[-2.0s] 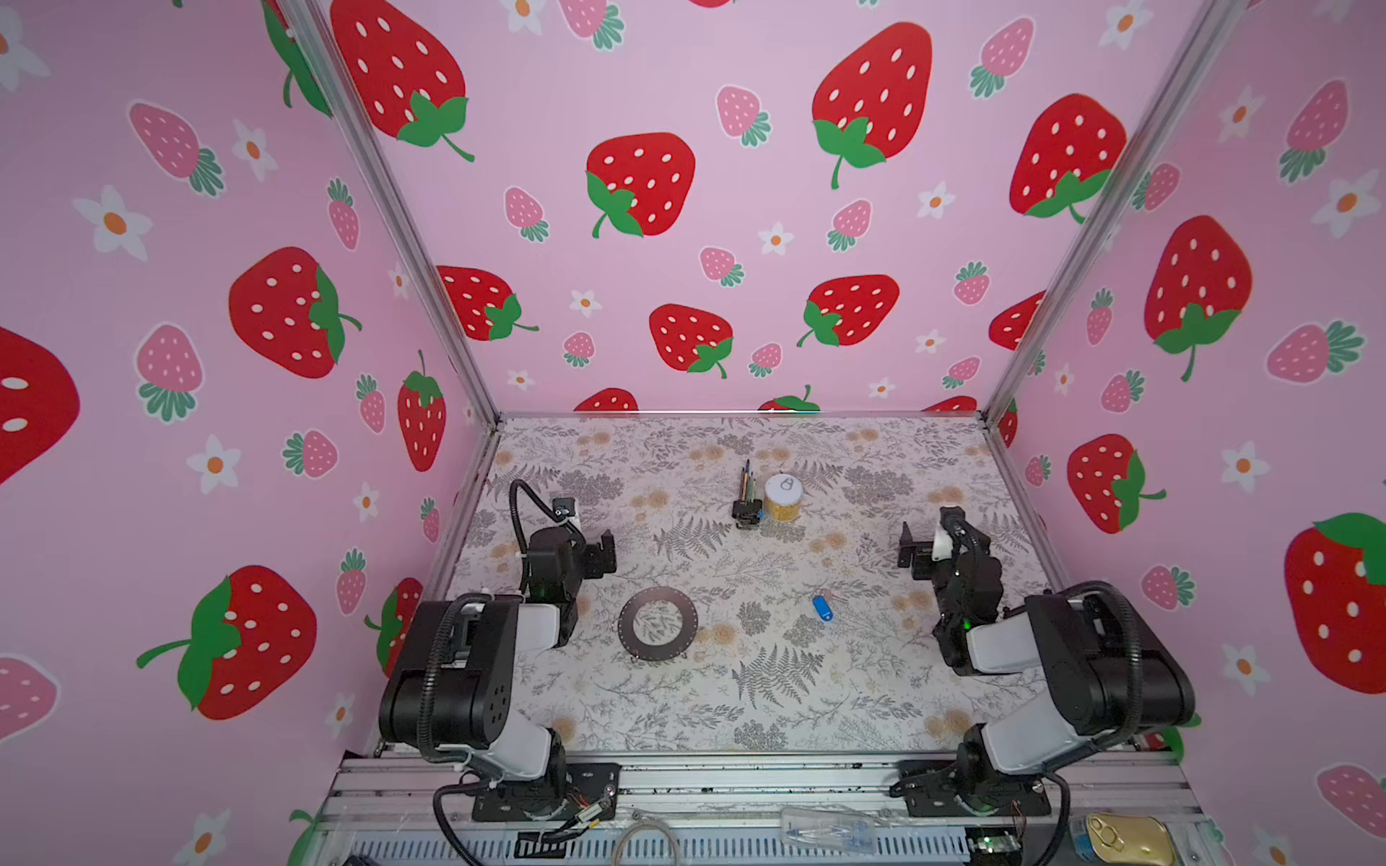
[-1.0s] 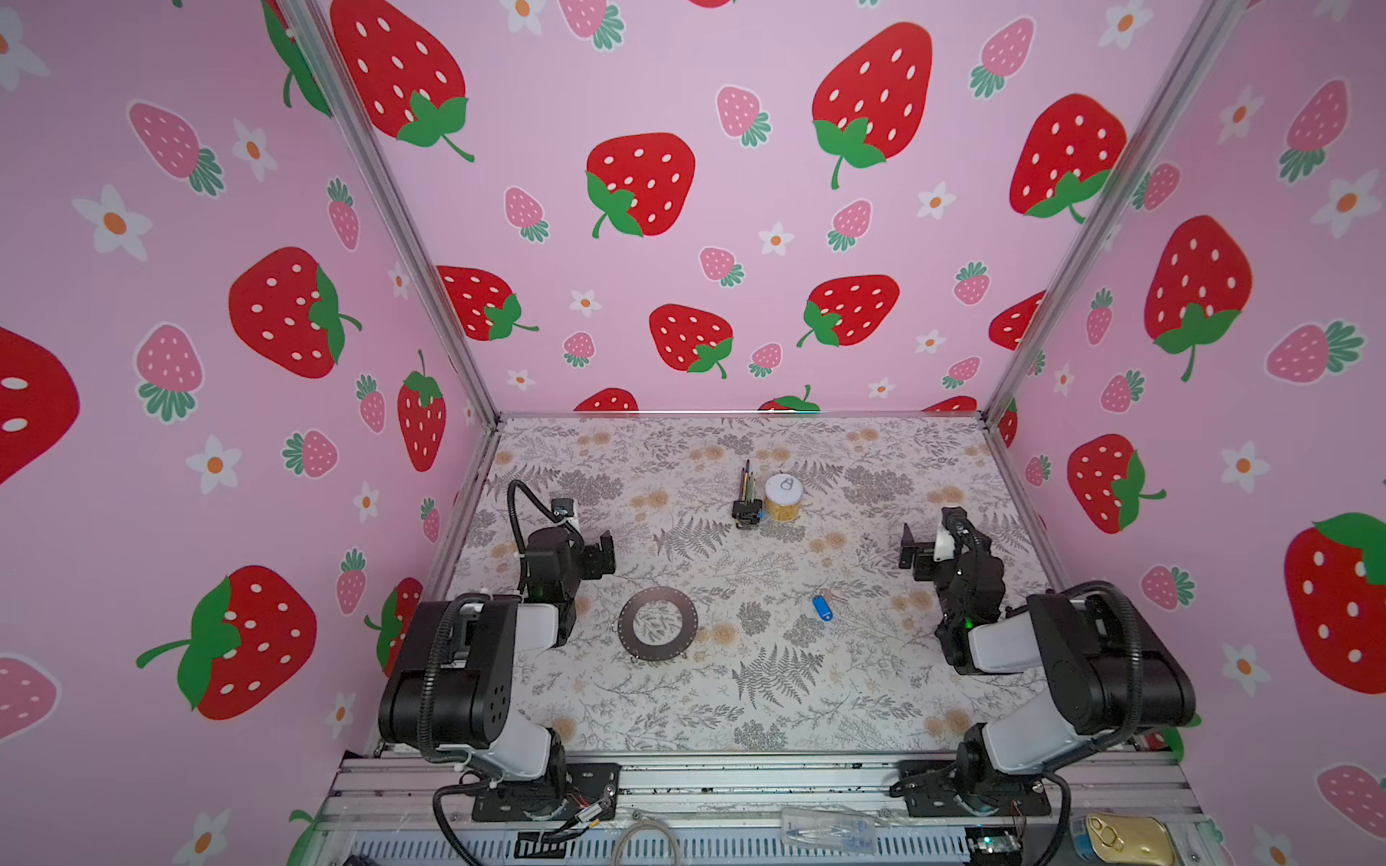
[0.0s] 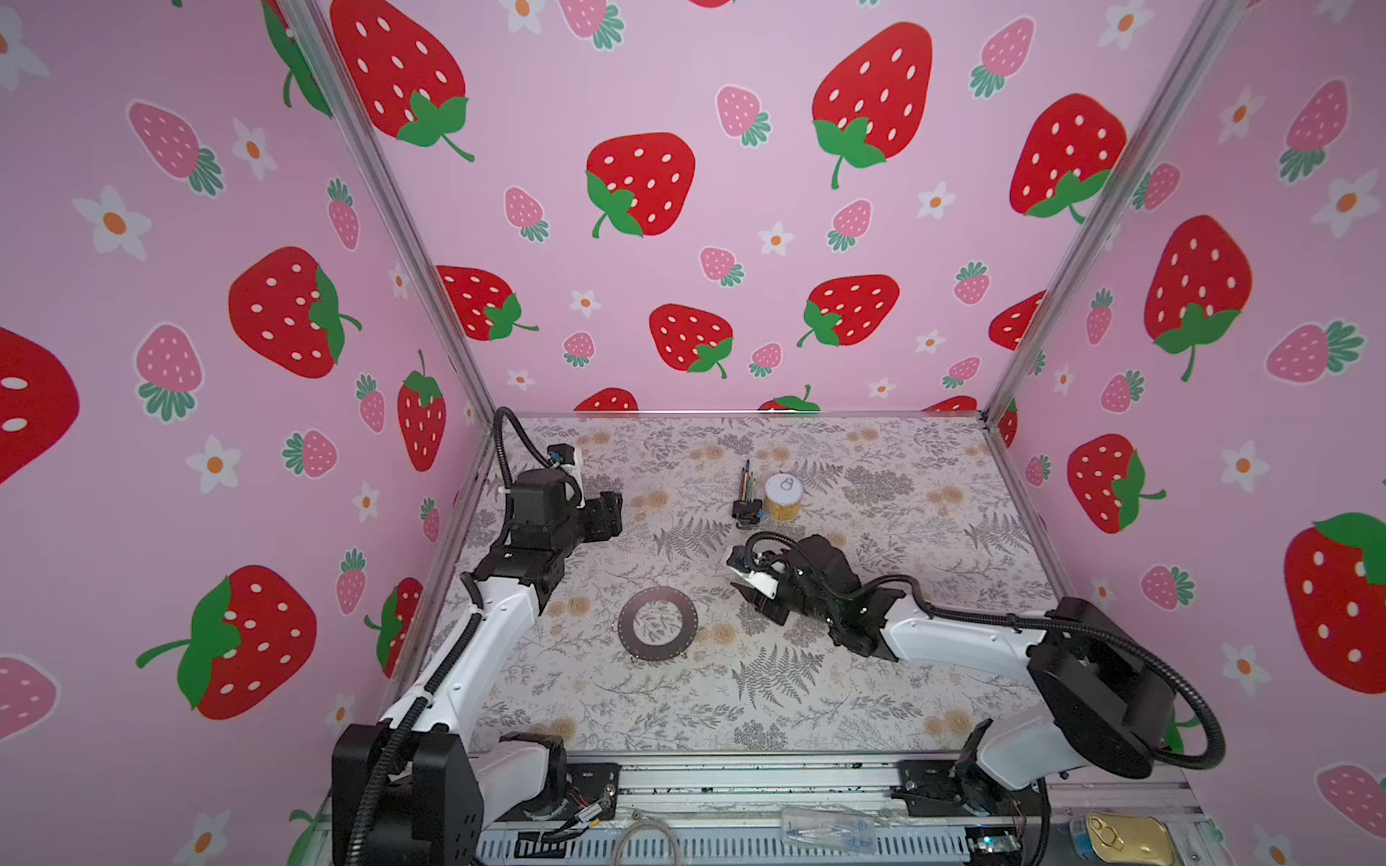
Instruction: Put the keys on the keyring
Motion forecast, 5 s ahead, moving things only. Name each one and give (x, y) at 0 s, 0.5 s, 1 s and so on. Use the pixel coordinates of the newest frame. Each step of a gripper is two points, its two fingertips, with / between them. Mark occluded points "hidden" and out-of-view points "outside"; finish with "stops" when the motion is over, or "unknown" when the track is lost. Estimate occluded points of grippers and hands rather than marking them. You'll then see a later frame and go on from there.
perforated metal ring with keyrings: (656, 624) (656, 624) (656, 624) (656, 624) (656, 624) (656, 624) (658, 625) (668, 631) (705, 621) (749, 616) (782, 648)
left gripper: (619, 496)/(606, 498) (585, 496)/(572, 491) (585, 494)/(570, 487) (589, 491)/(572, 485) (591, 490)/(574, 483) (593, 489)/(574, 483) (593, 489)/(574, 483) (595, 486)/(574, 480) (641, 504)/(625, 497) (702, 540)/(692, 533) (747, 606)/(743, 598)
right gripper: (732, 582)/(747, 569) (676, 641)/(682, 619) (680, 652)/(686, 634) (679, 656)/(686, 641) (676, 656)/(683, 645) (672, 654)/(677, 647) (673, 654)/(677, 647) (686, 657)/(691, 651) (722, 627)/(725, 622) (761, 600)/(763, 595) (779, 628)/(781, 622)

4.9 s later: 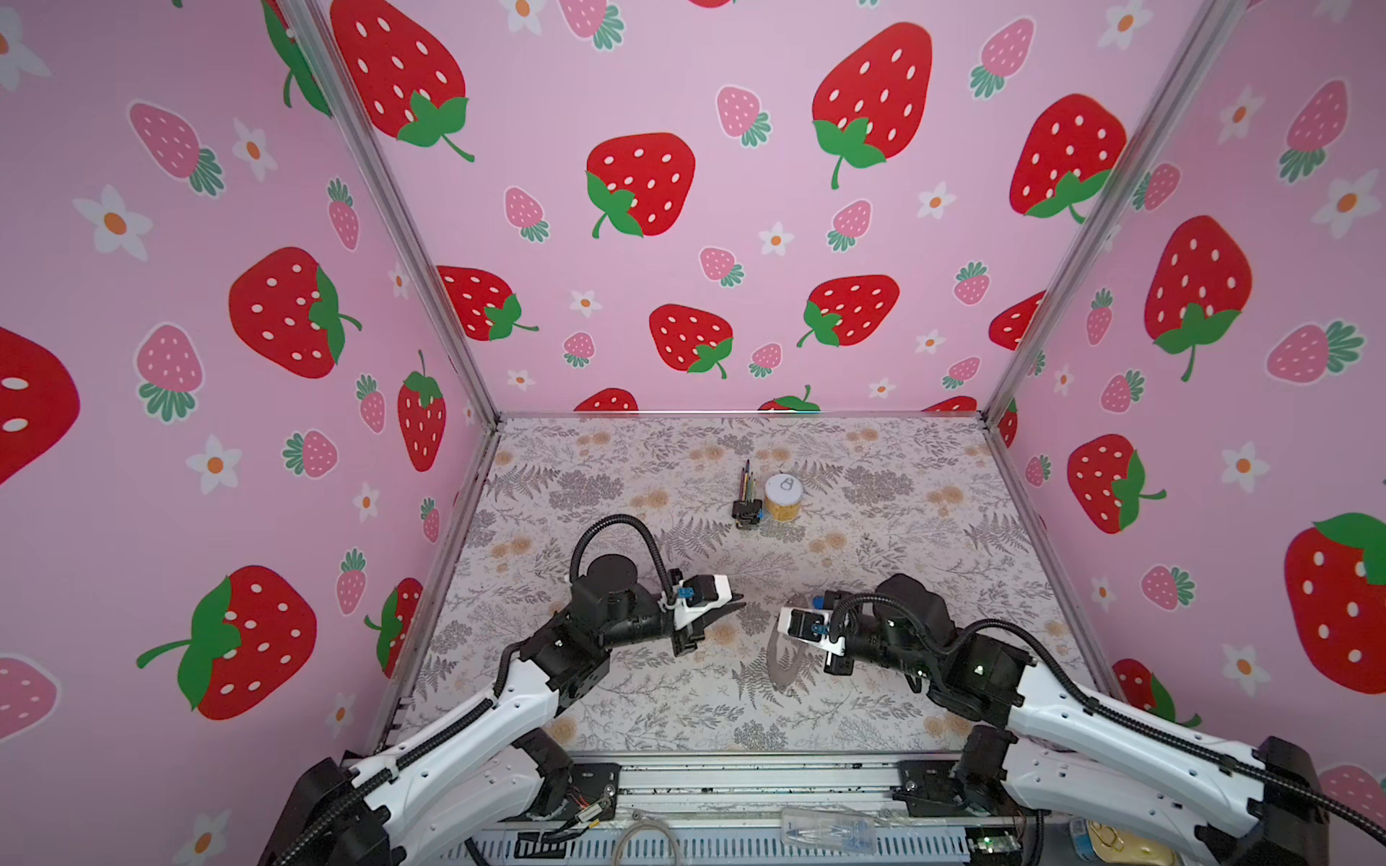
perforated metal ring with keyrings: (784, 647) (777, 649) (770, 652) stops
left gripper: (745, 604)/(741, 595) (754, 615)/(750, 606) (764, 626)/(759, 617) (773, 637)/(769, 628) stops

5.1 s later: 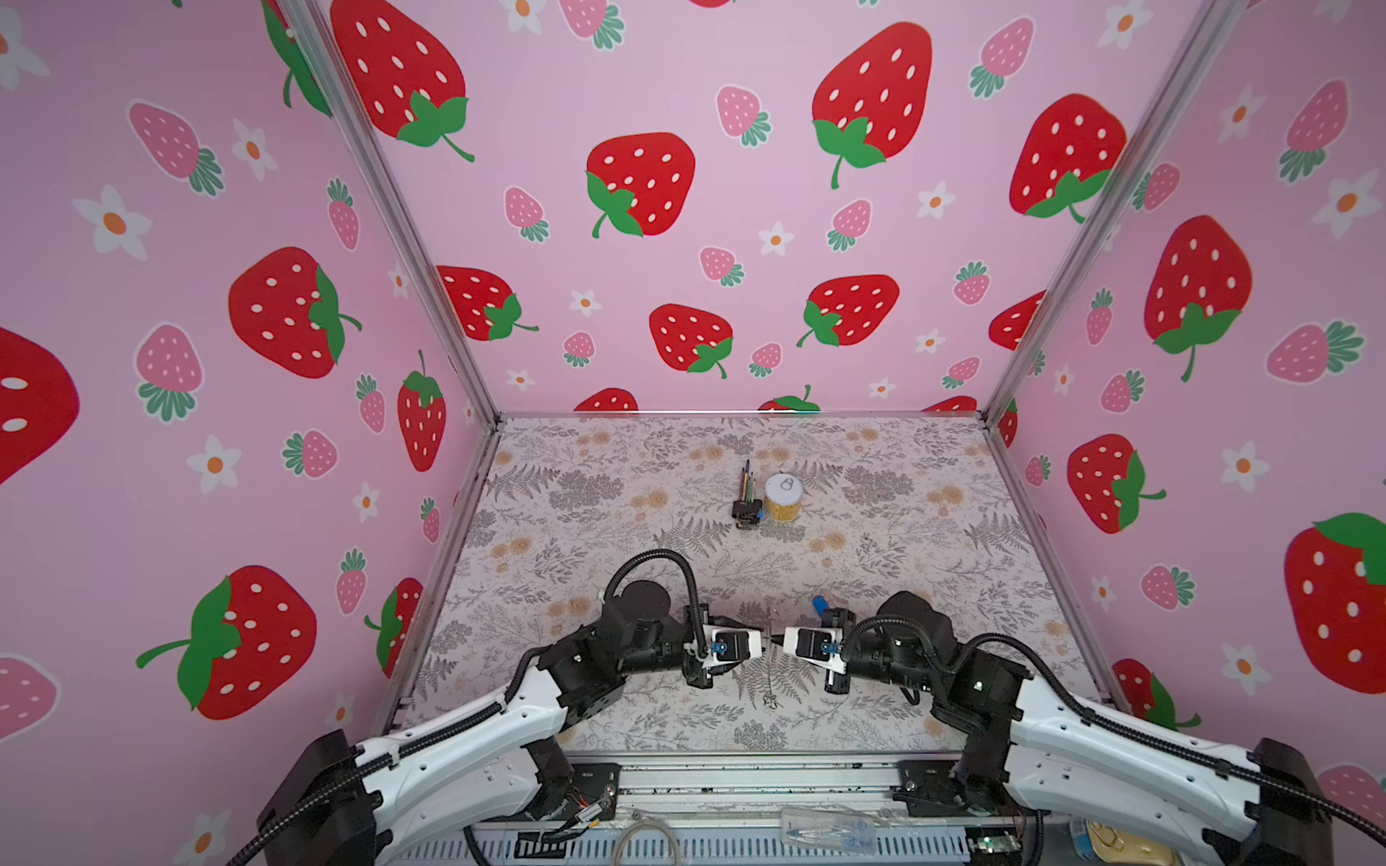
blue tagged key: (821, 608) (821, 608) hidden (821, 608) (821, 608) hidden (784, 598) stops
right gripper: (769, 641)/(769, 637) (769, 639)/(769, 635) (774, 633)/(781, 622) (803, 599)/(817, 595) (825, 608)/(829, 593) (803, 617)/(801, 595) (777, 611)/(780, 595) (795, 605)/(793, 592) stops

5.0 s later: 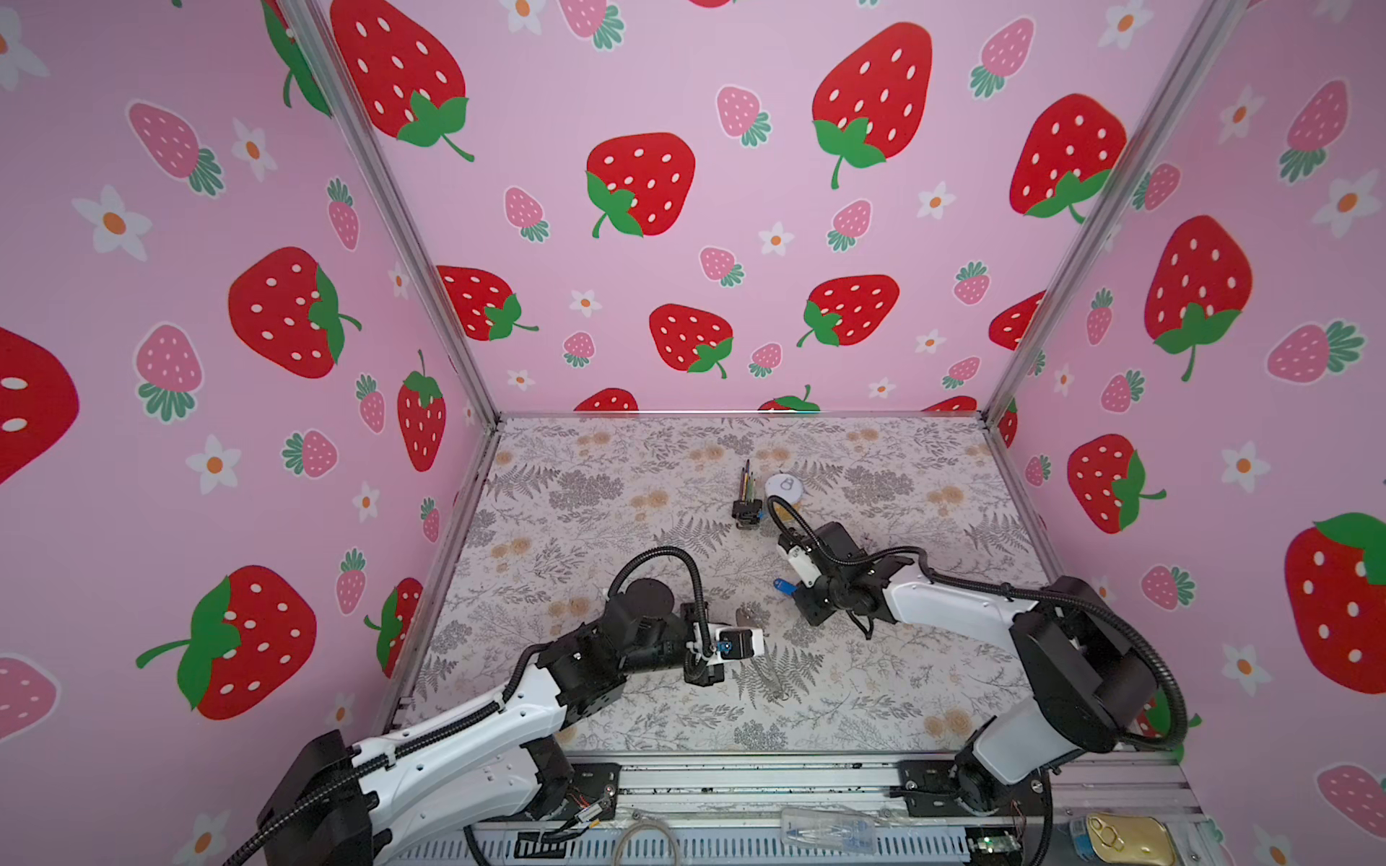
blue tagged key: (788, 589) (788, 589) (788, 589) (788, 586) (791, 583) (803, 585) hidden hidden hidden hidden (774, 634)
right gripper: (797, 600)/(797, 593) (801, 602)/(799, 591) (796, 600)/(795, 591) (795, 595)/(796, 589) (796, 590)/(798, 586) (798, 586)/(800, 582) (787, 607)/(789, 604) (775, 625)/(777, 620) (771, 639)/(773, 635) stops

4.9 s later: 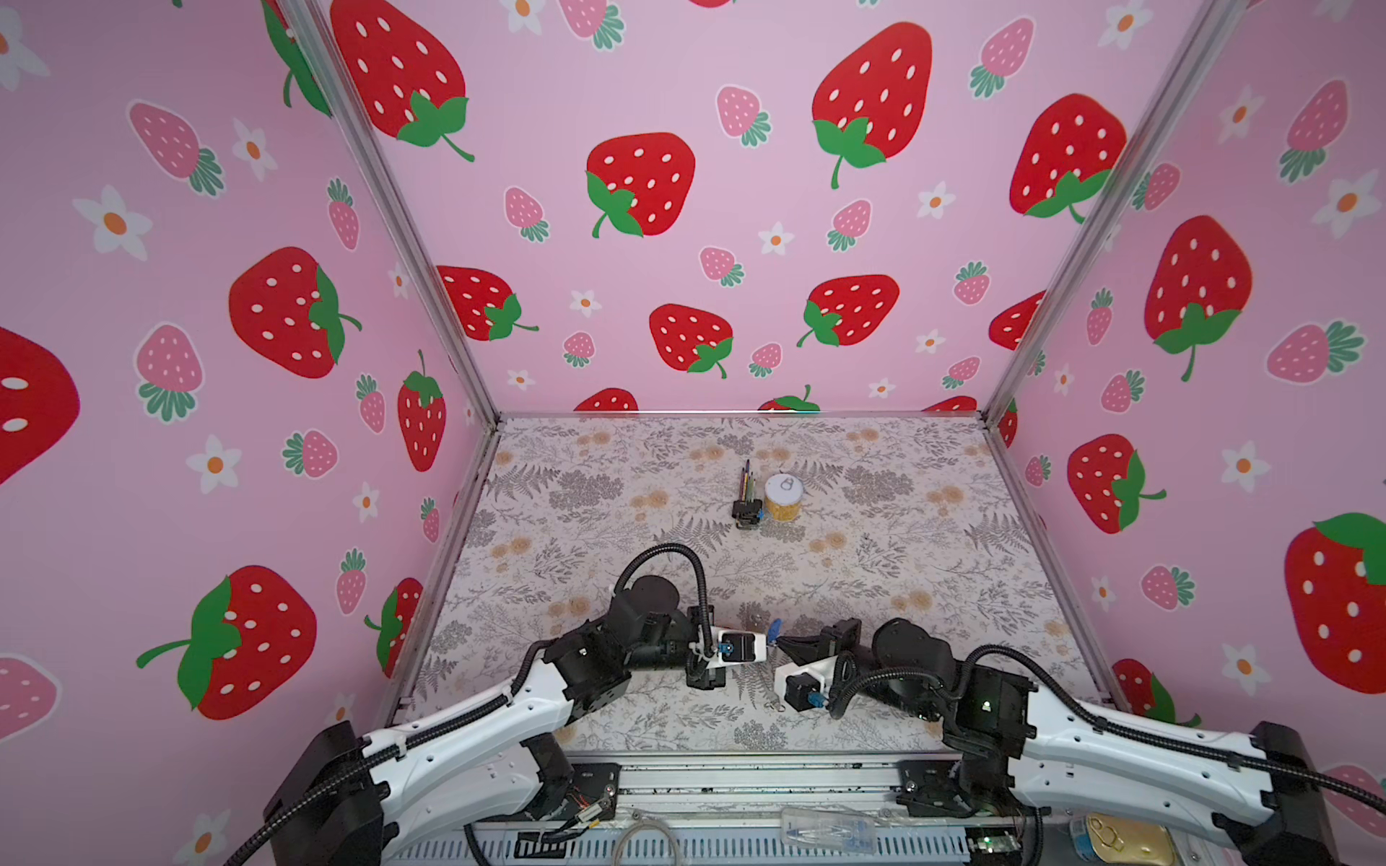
blue tagged key: (773, 634) (775, 630) (772, 629) (769, 628) (758, 621) hidden hidden hidden hidden hidden (762, 598)
left gripper: (769, 643)/(769, 639) (769, 641)/(769, 637) (768, 640)/(768, 635) (767, 639)/(767, 634) (765, 637)/(765, 632) (769, 626)/(769, 621) (769, 630)/(768, 615) stops
right gripper: (775, 643)/(775, 639) (777, 641)/(777, 637) (777, 640)/(777, 634) (777, 639)/(777, 632) (777, 639)/(780, 630) (786, 643)/(790, 606) (781, 637)/(784, 608) (777, 631)/(777, 609) (771, 625)/(769, 611) (762, 620)/(763, 610) (762, 616)/(764, 607)

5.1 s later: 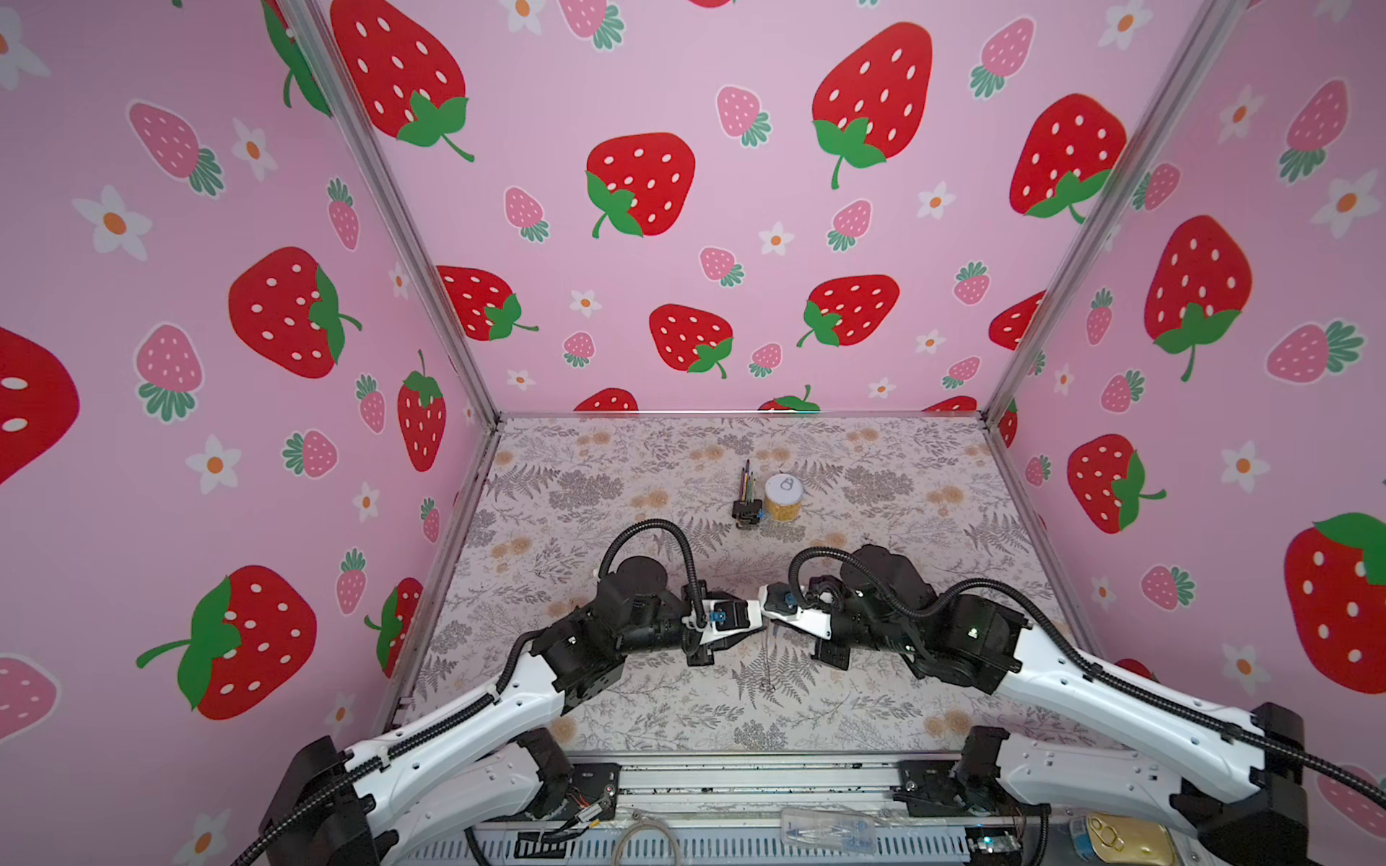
perforated metal ring with keyrings: (767, 647) (771, 649) (767, 649) (769, 633) (758, 625) (761, 619) (756, 617) (756, 619) (768, 617) (745, 621) (751, 608)
left gripper: (765, 628)/(765, 606) (769, 630)/(766, 616) (773, 626)/(771, 619) (773, 605)/(771, 601) (770, 598)/(768, 594) (768, 593)/(766, 588) stops
right gripper: (762, 615)/(765, 606) (764, 619)/(765, 610) (771, 627)/(771, 613) (773, 622)/(785, 599) (767, 617)/(780, 591) (765, 613)/(777, 587) (766, 609)/(777, 583) (767, 602)/(777, 584) (773, 594)/(779, 587) (760, 600)/(767, 593) (777, 615)/(793, 591)

